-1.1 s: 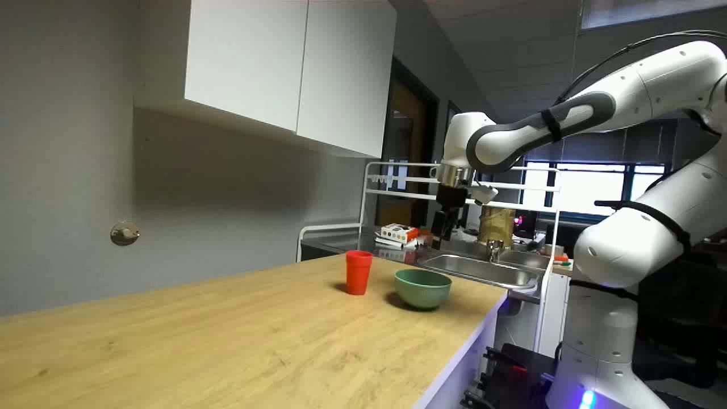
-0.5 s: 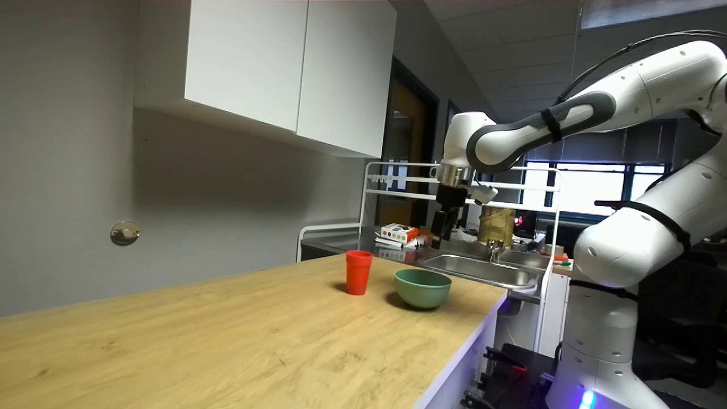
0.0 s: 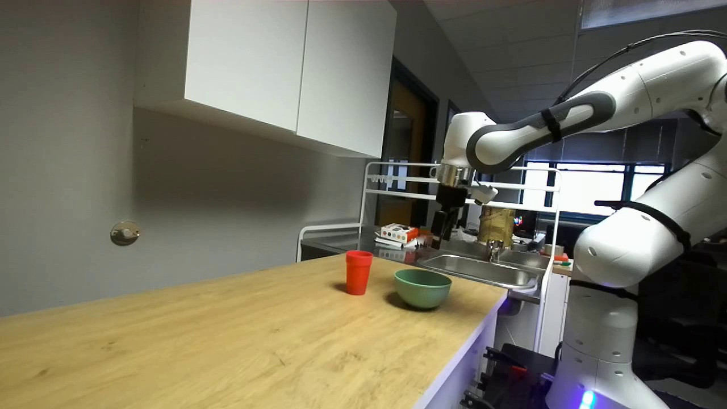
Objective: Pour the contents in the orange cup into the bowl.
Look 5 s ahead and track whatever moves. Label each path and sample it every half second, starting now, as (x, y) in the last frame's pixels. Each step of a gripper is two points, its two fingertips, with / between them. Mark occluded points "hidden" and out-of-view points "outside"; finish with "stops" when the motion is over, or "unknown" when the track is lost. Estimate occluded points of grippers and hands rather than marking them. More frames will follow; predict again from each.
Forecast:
orange plastic cup: (358, 273) (358, 273) (358, 273) (358, 273) (358, 273) (358, 273) (360, 272) (362, 271) (362, 265) (376, 260) (399, 257)
gripper: (445, 238)/(436, 246) (444, 239)/(435, 247) (430, 234)/(422, 245) (410, 227)/(403, 238) (390, 228)/(383, 239) (374, 235)/(368, 246) (369, 243)/(365, 253) (368, 251)/(366, 257) (367, 252)/(366, 253) (379, 246)/(378, 246) (406, 245)/(405, 245)

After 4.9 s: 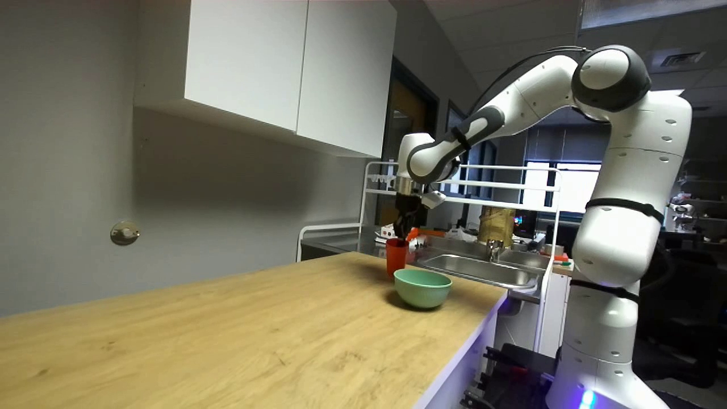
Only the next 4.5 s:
orange plastic cup: (396, 259) (418, 248) (425, 251) (425, 250) (436, 238) (445, 235) hidden hidden hidden hidden
gripper: (402, 245)/(402, 246) (425, 234)/(425, 235) (431, 237)/(430, 238) (430, 235)/(429, 236) (444, 224)/(443, 225) (453, 221)/(452, 223) (447, 214)/(446, 216) (440, 211)/(439, 213) (441, 211)/(440, 212) (447, 204)/(446, 205)

